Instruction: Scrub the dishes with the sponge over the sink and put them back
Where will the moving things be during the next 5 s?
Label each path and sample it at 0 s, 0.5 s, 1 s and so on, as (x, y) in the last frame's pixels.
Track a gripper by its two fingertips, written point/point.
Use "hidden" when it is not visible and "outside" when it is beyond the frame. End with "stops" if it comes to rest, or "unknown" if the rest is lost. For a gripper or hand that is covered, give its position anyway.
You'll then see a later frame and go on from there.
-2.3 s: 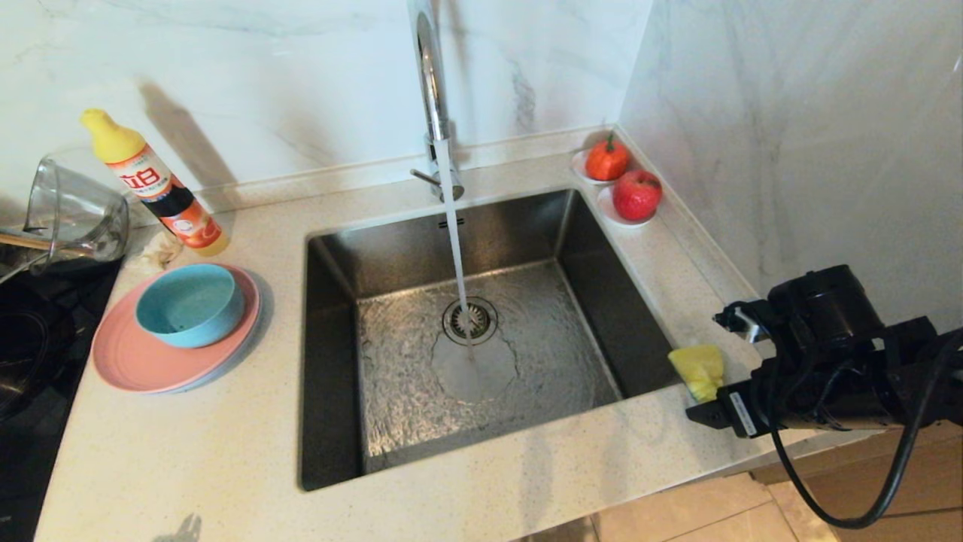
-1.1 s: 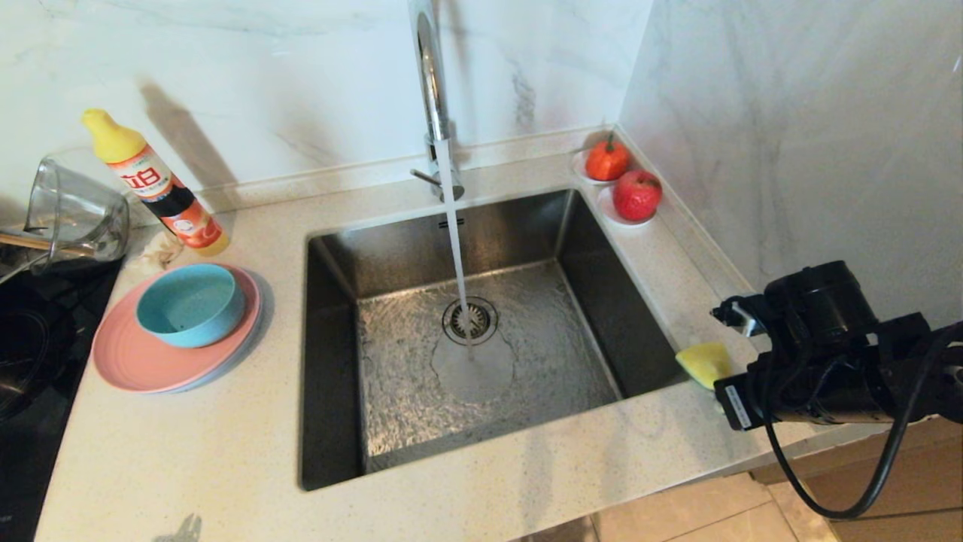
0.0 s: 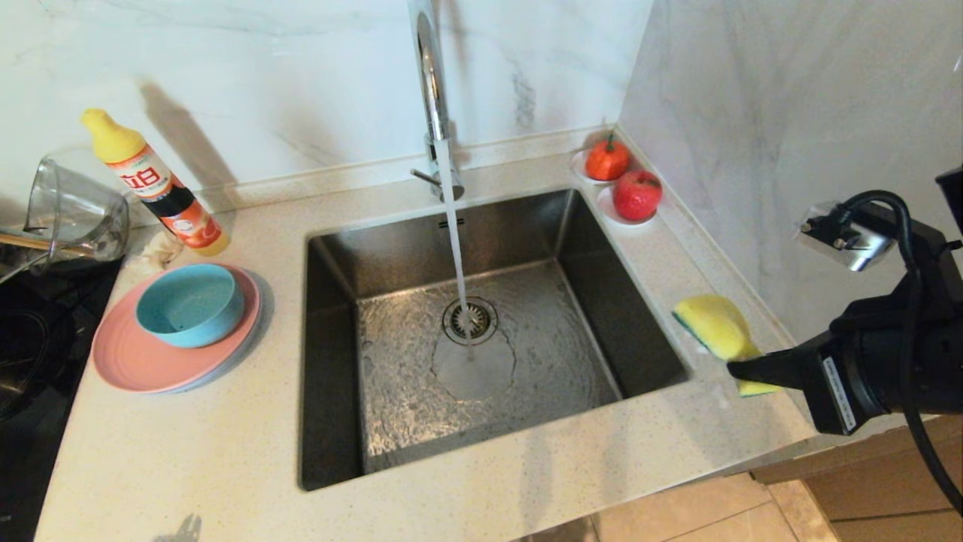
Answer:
yellow and green sponge: (727, 343) (690, 339) (654, 335) (622, 345) (617, 360) (616, 364) (615, 363) (612, 369) stops
robot's left gripper: outside outside outside outside outside outside outside (75, 290)/(76, 290) (77, 320)/(91, 316) (77, 352)/(141, 326) (85, 360)/(162, 323)
robot's right gripper: (742, 367)/(743, 367) (713, 360)/(714, 359) (668, 350)/(670, 350) (635, 366)/(637, 365) (632, 388)/(634, 388) (634, 382)/(636, 381) (632, 387)/(634, 386) (629, 393)/(631, 392) stops

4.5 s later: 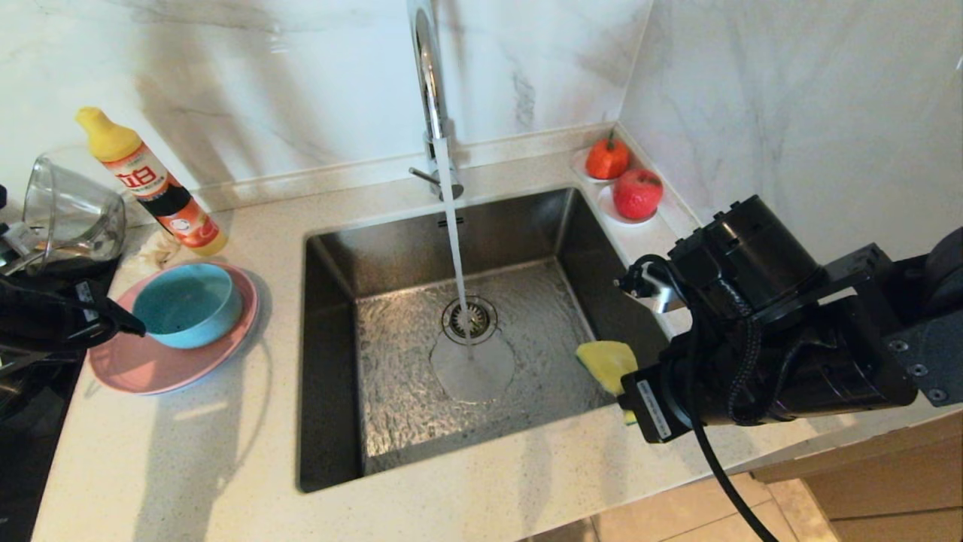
yellow and green sponge: (614, 376) (613, 376) (614, 377) (615, 378) (616, 379) (619, 376) (624, 372) (627, 365) stops
blue bowl: (191, 306) (191, 306) (184, 312) (176, 320) (164, 311) (152, 255) (237, 233) (354, 249) (428, 253) (441, 257) (445, 262)
robot's left gripper: (78, 353)/(143, 326) (85, 360)/(163, 323) (97, 357)/(163, 324) (133, 343)/(134, 342) (127, 334)/(128, 333) (80, 269)/(81, 269) (191, 246)/(192, 246) (317, 261)/(318, 260) (395, 266)/(396, 265) (412, 274)/(413, 274) (412, 278)/(413, 277)
robot's right gripper: (629, 400)/(631, 399) (629, 400)/(631, 399) (631, 400)/(633, 399) (632, 401)/(634, 401) (634, 403)/(636, 402) (638, 401)/(640, 400) (643, 396)/(644, 396) (645, 388)/(647, 388) (641, 387)/(643, 386) (650, 386)/(651, 386) (652, 385)/(654, 385)

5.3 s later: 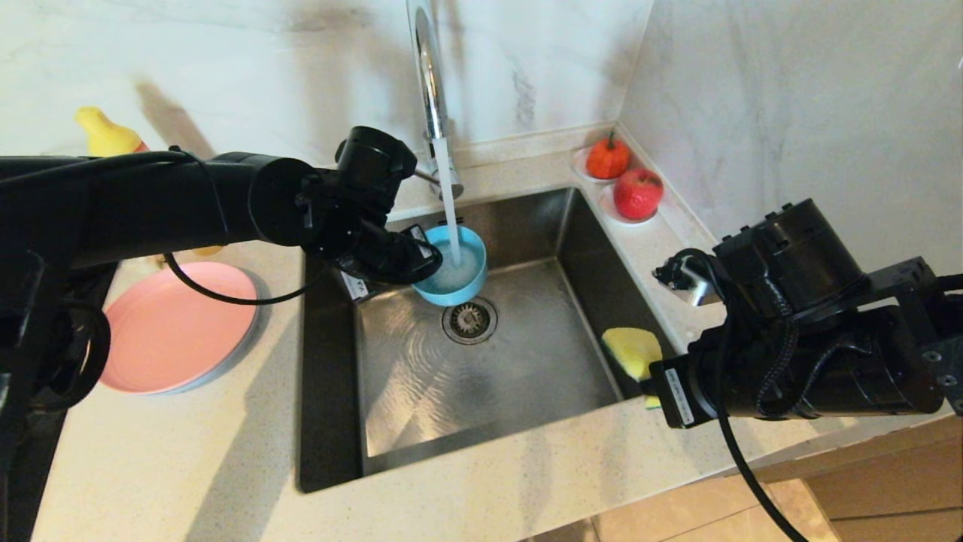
yellow and green sponge: (636, 363) (638, 366) (641, 363) (642, 367) (641, 369) (638, 371) (636, 372) (638, 368) (641, 361) (658, 346) (698, 333)
blue bowl: (447, 265) (445, 271) (403, 249) (357, 184) (333, 140) (311, 96) (279, 74) (268, 88) (268, 108) (334, 200) (398, 249)
robot's left gripper: (413, 277)/(414, 277) (411, 282)/(411, 281) (366, 260)/(367, 259) (314, 193)/(315, 192) (282, 144)/(283, 143) (269, 112)/(270, 112) (238, 90)/(240, 90) (190, 60)/(192, 60) (212, 105)/(213, 105) (276, 187)/(278, 187) (342, 231)/(343, 231)
robot's right gripper: (652, 385)/(654, 385) (654, 389)/(656, 388) (657, 386)/(658, 386) (659, 389)/(660, 389) (658, 391)/(659, 390) (655, 394)/(656, 394) (653, 394)/(654, 394) (653, 392)/(654, 391) (658, 384)/(659, 384) (670, 374)/(672, 373) (715, 363)/(716, 363)

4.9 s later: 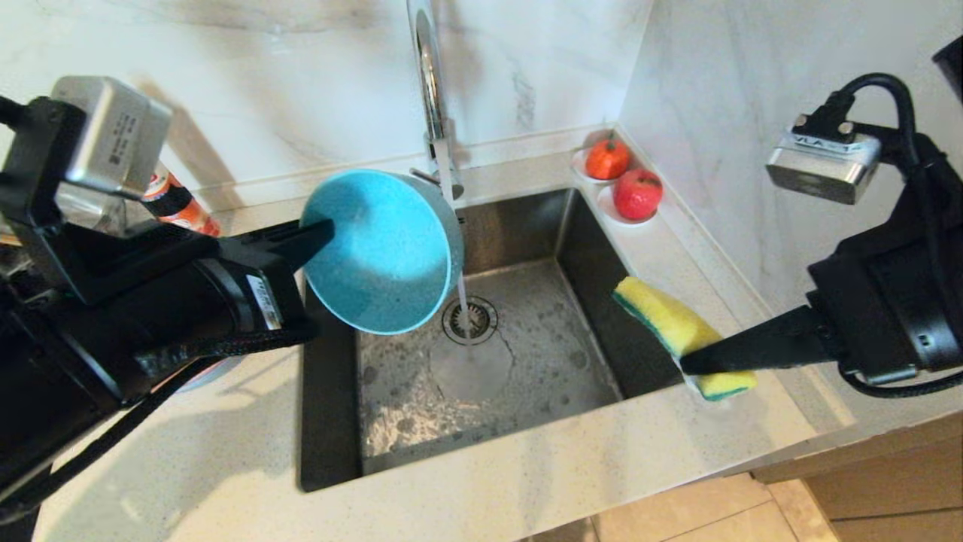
yellow and green sponge: (682, 339) (734, 318) (686, 306) (623, 288) (560, 270) (553, 243) (551, 235) (554, 241) (554, 241) (541, 254) (528, 266)
blue bowl: (382, 251) (440, 243) (500, 227) (504, 229) (508, 230) (512, 247) (521, 265) (527, 270) (526, 260) (526, 246) (525, 233)
robot's left gripper: (327, 225)/(329, 225) (385, 222)/(387, 222) (439, 214)/(441, 215) (449, 213)/(450, 213) (447, 218)/(448, 219) (447, 233)/(448, 233) (459, 246)/(460, 247) (466, 253)/(467, 253) (456, 230)/(458, 230) (456, 221)/(458, 221) (459, 218)/(460, 218)
robot's right gripper: (698, 363)/(699, 363) (763, 345)/(763, 346) (703, 330)/(703, 332) (618, 349)/(619, 351) (560, 285)/(562, 287) (555, 245)/(556, 247) (551, 231)/(552, 233) (540, 227)/(541, 229) (573, 259)/(575, 261) (566, 277)/(567, 279) (528, 271)/(530, 272)

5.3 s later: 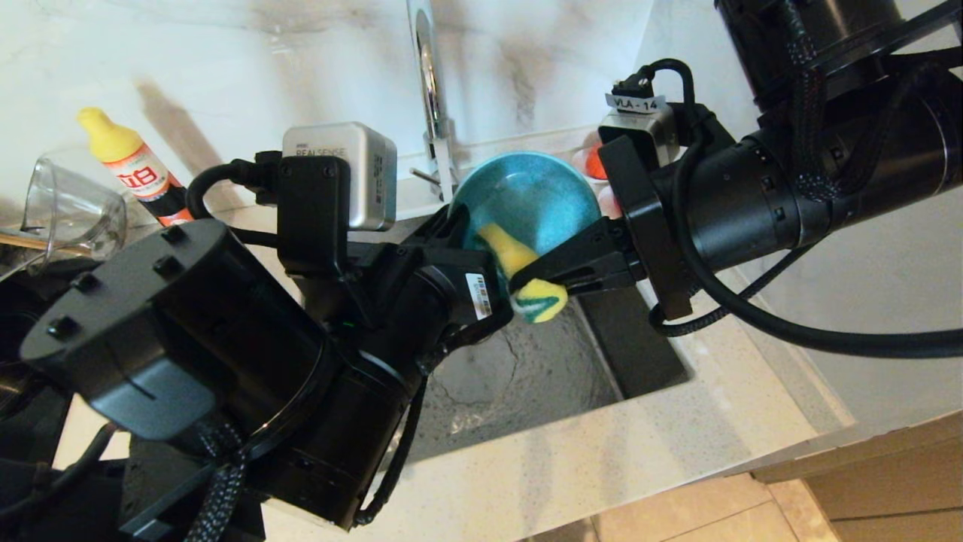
yellow and green sponge: (521, 273) (542, 248) (564, 223) (554, 228) (549, 228) (563, 223) (570, 244) (531, 278) (556, 248) (590, 214) (648, 182)
blue bowl: (525, 226) (524, 237) (522, 248) (525, 258) (523, 261) (525, 258) (515, 241) (516, 235) (508, 241) (493, 249) (474, 291)
robot's left gripper: (459, 212)/(461, 212) (457, 219)/(458, 219) (458, 230)/(460, 230) (460, 237)/(462, 237) (460, 240)/(461, 240) (457, 236)/(458, 236) (449, 220)/(451, 220) (450, 217)/(451, 217) (449, 223)/(450, 224) (432, 229)/(433, 229) (428, 277)/(430, 277)
robot's right gripper: (522, 282)/(524, 284) (550, 264)/(551, 266) (563, 227)/(564, 229) (546, 220)/(547, 222) (542, 231)/(543, 233) (580, 219)/(581, 220) (582, 259)/(583, 260) (534, 287)/(535, 288) (551, 260)/(552, 261) (596, 223)/(597, 225) (662, 190)/(663, 193)

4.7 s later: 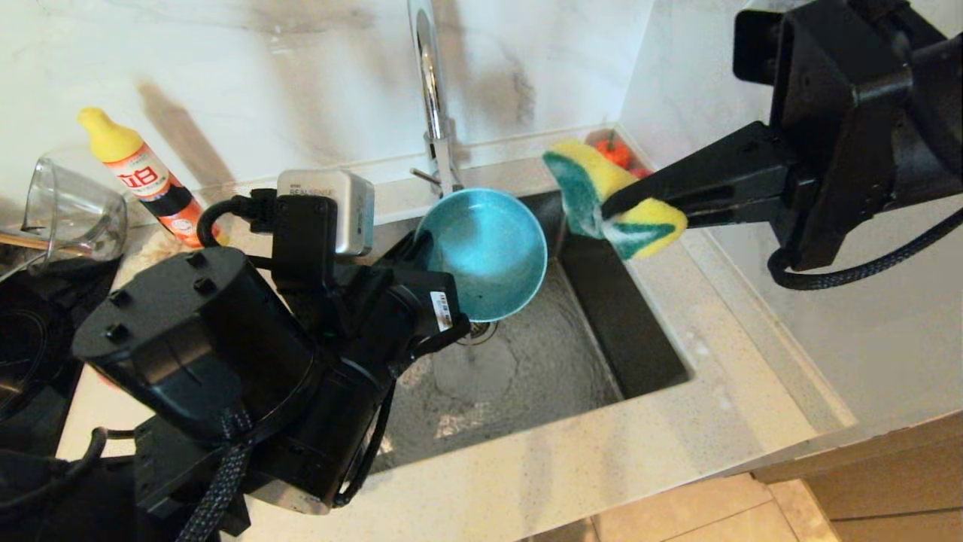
yellow and green sponge: (609, 199) (679, 172) (704, 199) (707, 223) (709, 244) (708, 249) (703, 260) (694, 267) (698, 269) (704, 273) (711, 285)
blue bowl: (480, 254) (468, 320) (447, 328) (445, 302) (445, 280) (450, 293) (440, 298) (429, 299) (421, 305) (397, 286) (357, 230)
robot's left gripper: (424, 239)/(426, 239) (421, 305)/(423, 305) (405, 321)/(406, 321) (400, 291)/(400, 290) (410, 283)/(411, 283) (417, 300)/(418, 300) (402, 301)/(403, 300) (394, 302)/(395, 302) (388, 311)/(389, 311) (361, 292)/(362, 291) (318, 237)/(319, 237)
robot's right gripper: (619, 206)/(620, 209) (693, 179)/(693, 181) (712, 206)/(713, 209) (711, 245)/(712, 247) (720, 255)/(720, 257) (718, 260)/(718, 262) (711, 273)/(712, 274) (705, 280)/(706, 282) (709, 279)/(709, 281) (715, 284)/(716, 286) (723, 296)/(723, 297)

